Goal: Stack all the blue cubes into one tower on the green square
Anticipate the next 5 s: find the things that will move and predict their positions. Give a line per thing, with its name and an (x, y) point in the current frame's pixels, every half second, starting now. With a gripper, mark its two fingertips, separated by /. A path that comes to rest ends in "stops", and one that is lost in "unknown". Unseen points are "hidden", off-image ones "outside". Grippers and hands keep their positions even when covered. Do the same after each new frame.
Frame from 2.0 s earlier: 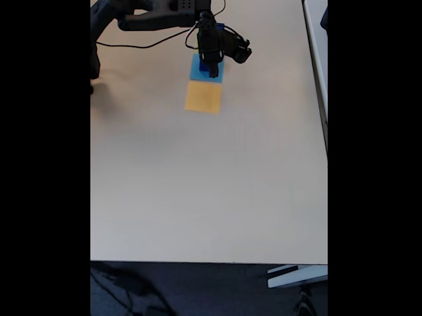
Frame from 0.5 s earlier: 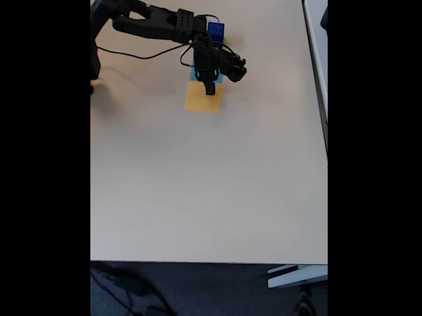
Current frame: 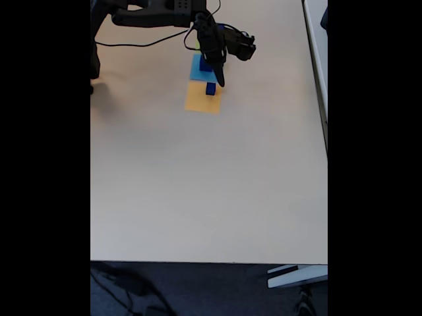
gripper: (223, 67)/(224, 84) (235, 21)/(234, 40) (227, 18)/(223, 35) (221, 19)/(218, 35) (221, 20)/(218, 36) (220, 21)/(217, 37) (221, 23)/(219, 39) (220, 27)/(217, 43) (220, 28)/(218, 38) (220, 29)/(219, 38) (220, 32)/(218, 39)

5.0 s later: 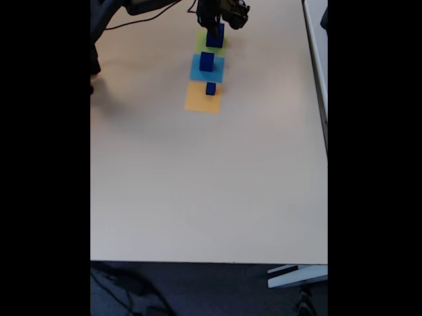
gripper: (220, 32)/(218, 39) (220, 34)/(219, 41) (219, 33)/(219, 37) (220, 34)/(220, 36) (226, 35)/(226, 36) (232, 51)/(232, 52) (225, 68)/(225, 69) (220, 78)/(220, 79) (217, 80)/(217, 82) stops

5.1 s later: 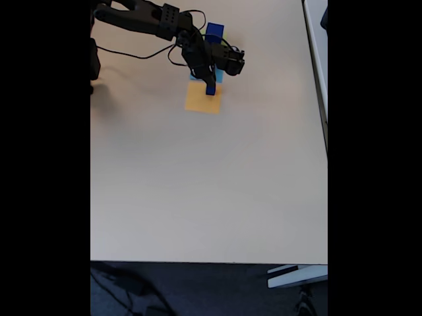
gripper: (216, 82)/(216, 83) (217, 82)/(217, 83) (216, 81)/(216, 83) (216, 81)/(216, 82) (216, 81)/(216, 82) (215, 81)/(215, 83) (215, 82)/(215, 84) (214, 82)/(214, 85) (220, 71)/(221, 77) (226, 39)/(225, 52) (226, 29)/(224, 42)

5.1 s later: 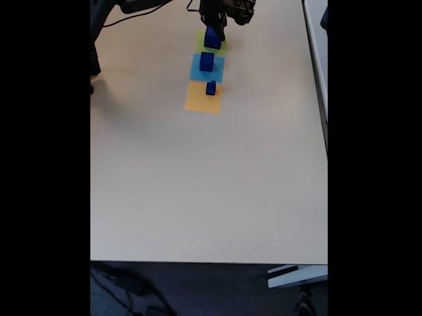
gripper: (227, 28)/(226, 38) (234, 27)/(234, 28) (232, 27)/(232, 27) (230, 28)/(230, 29) (229, 28)/(229, 29) (228, 31)/(228, 31) (227, 31)/(227, 32) (227, 31)/(227, 31) (236, 33)/(236, 33) (264, 18)/(264, 18) outside

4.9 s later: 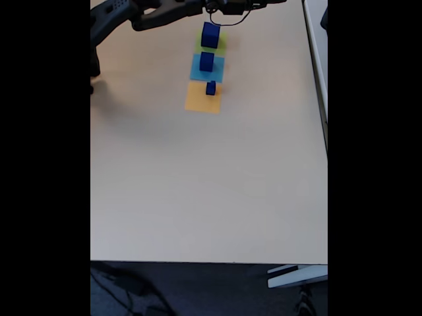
gripper: outside outside outside outside (255, 19)/(255, 19) (232, 29)/(234, 35) (221, 25)/(221, 38) (218, 31)/(217, 46) (213, 42)/(211, 58) (211, 48)/(208, 64) (210, 50)/(208, 67)

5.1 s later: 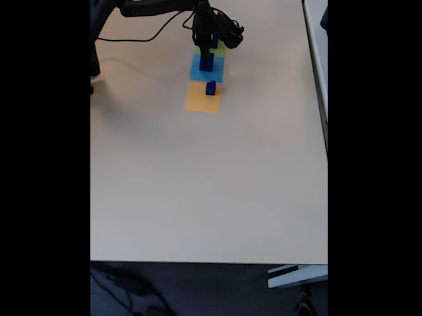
medium blue cube: (207, 62) (207, 62) (207, 62) (207, 62) (207, 62) (208, 59) (210, 49) (218, 32) (216, 24) (215, 23) (211, 24)
gripper: (210, 50)/(208, 67) (209, 51)/(207, 68) (209, 53)/(207, 69) (209, 54)/(207, 69) (208, 55)/(206, 67) (208, 56)/(207, 64) (210, 46)/(209, 54) (219, 26)/(219, 35) (217, 20)/(215, 28) (215, 18)/(214, 26) (212, 20)/(210, 28)

